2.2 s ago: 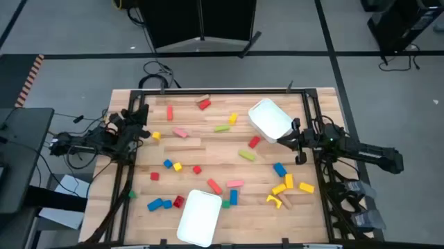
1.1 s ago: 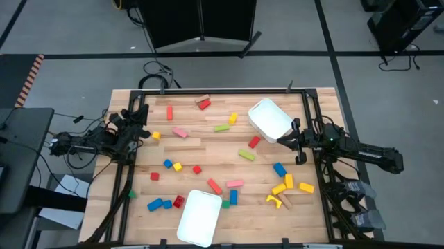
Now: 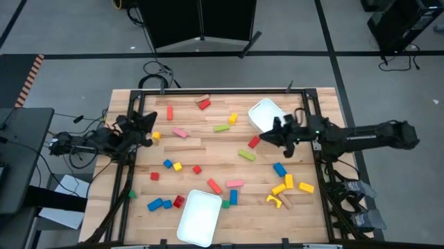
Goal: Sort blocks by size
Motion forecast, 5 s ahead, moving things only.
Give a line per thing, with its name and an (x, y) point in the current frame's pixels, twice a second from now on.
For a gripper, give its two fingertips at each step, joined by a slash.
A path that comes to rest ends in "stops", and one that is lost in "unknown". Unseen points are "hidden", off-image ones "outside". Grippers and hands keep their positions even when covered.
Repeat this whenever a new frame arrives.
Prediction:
blue rectangular block: (280, 169) (280, 169) (280, 169) hidden hidden (268, 162) (259, 161) (249, 160) (239, 159) (257, 125) hidden
robot's left gripper: (158, 114)/(158, 114) (169, 121)/(169, 121) (170, 121)/(171, 123) (170, 121)/(171, 124) (171, 122)/(171, 124) (170, 121)/(171, 124) (170, 121)/(171, 124) (171, 123)/(172, 125) (171, 123)/(172, 126) (173, 125)/(174, 127) (179, 134)/(181, 136)
robot's right gripper: (259, 140)/(258, 139) (274, 158)/(275, 157) (276, 174)/(283, 164) (276, 173)/(286, 163) (276, 171)/(281, 167) (268, 164)/(272, 159) (249, 176)/(249, 168) (253, 180)/(249, 173) (235, 161)/(236, 154) (261, 121)/(266, 118) (252, 119)/(263, 108)

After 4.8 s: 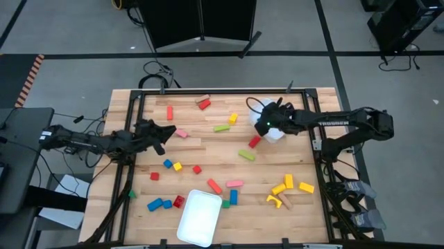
yellow cube: (177, 167) (177, 167) hidden hidden hidden hidden hidden (194, 201) (196, 212) stops
robot's left gripper: (176, 127)/(177, 129) (171, 144)/(174, 149) (178, 161)/(183, 174) (176, 161)/(181, 174) (177, 164)/(181, 173) (179, 160)/(181, 165) (193, 174)/(191, 182) (199, 207)/(197, 213) (201, 199)/(198, 219) (185, 164)/(187, 178) (178, 151)/(184, 160)
robot's right gripper: (261, 119)/(273, 111) (249, 124)/(258, 112) (248, 127)/(256, 116) (247, 127)/(254, 116) (247, 127)/(254, 116) (247, 127)/(254, 116) (247, 127)/(254, 116) (246, 126)/(253, 116) (245, 130)/(250, 120) (239, 149)/(241, 137) (234, 158)/(235, 146)

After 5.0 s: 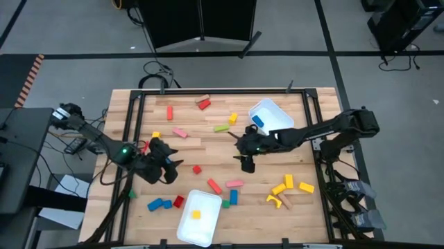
robot's left gripper: (178, 151)/(184, 160) (179, 147)/(185, 155) (179, 146)/(185, 154) (181, 146)/(187, 154) (181, 145)/(187, 154) (180, 139)/(187, 146) (166, 135)/(176, 139) (153, 130)/(168, 134) (152, 131)/(166, 136) (152, 136)/(163, 140) (154, 140)/(163, 143)
robot's right gripper: (234, 158)/(235, 146) (242, 158)/(244, 147) (243, 156)/(245, 151) (237, 149)/(238, 145) (240, 150)/(239, 145) (262, 112)/(265, 108) (255, 116)/(265, 106) (249, 124)/(256, 113) (248, 127)/(254, 116) stops

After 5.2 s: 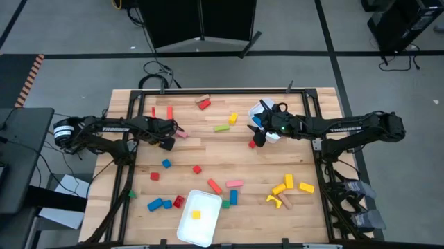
yellow cube: (156, 140) hidden hidden (189, 153) (191, 190) (196, 205) stops
robot's left gripper: (152, 142)/(161, 145) (153, 143)/(159, 146) (166, 133)/(171, 136) (193, 159)/(190, 166) (196, 192)/(193, 198) (199, 202)/(198, 211) (200, 180)/(200, 197) (179, 150)/(185, 165) (180, 149)/(186, 162) stops
robot's right gripper: (248, 126)/(254, 116) (248, 126)/(254, 116) (247, 128)/(253, 118) (246, 129)/(252, 119) (246, 128)/(251, 119) (245, 128)/(251, 119) (245, 134)/(249, 124) (242, 163)/(242, 152) (241, 186)/(239, 174) (239, 187)/(238, 175) (239, 184)/(239, 179)

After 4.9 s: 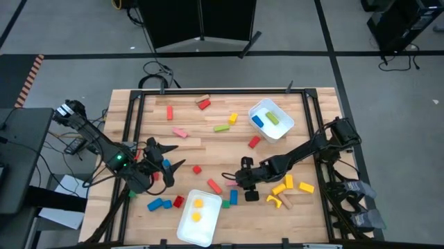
pink long block: (234, 183) (232, 173) (240, 152) (249, 142) (258, 134) (268, 127) stops
robot's left gripper: (179, 146)/(186, 160) (179, 147)/(186, 160) (179, 147)/(186, 160) (180, 145)/(187, 158) (182, 143)/(190, 155) (185, 140)/(193, 150) (187, 141)/(193, 150) (189, 150)/(194, 160) (190, 146)/(196, 157) (186, 143)/(191, 154) (191, 145)/(196, 155)
robot's right gripper: (239, 184)/(239, 179) (236, 175)/(236, 170) (245, 168)/(243, 162) (271, 122)/(274, 118) (265, 125)/(274, 115) (256, 150)/(257, 135) (254, 175)/(250, 160) (252, 171)/(249, 157) stops

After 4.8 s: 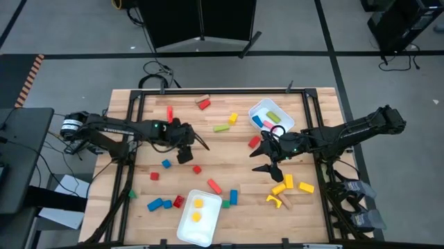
red cube: (197, 169) hidden hidden hidden (206, 176) (206, 193) (205, 214) stops
robot's left gripper: (187, 137)/(191, 148) (195, 158)/(199, 170) (195, 162)/(200, 175) (197, 164)/(199, 169) (207, 165)/(207, 172) (199, 205)/(197, 211) (203, 195)/(198, 214) (191, 154)/(193, 170) (181, 140)/(187, 152) (178, 131)/(187, 141) (178, 131)/(187, 140)
robot's right gripper: (252, 171)/(250, 157) (253, 171)/(250, 158) (253, 171)/(250, 158) (253, 171)/(250, 158) (253, 171)/(250, 158) (251, 167)/(248, 154) (247, 163)/(246, 150) (228, 146)/(228, 134) (223, 135)/(222, 124) (223, 133)/(223, 129) (220, 128)/(219, 124)

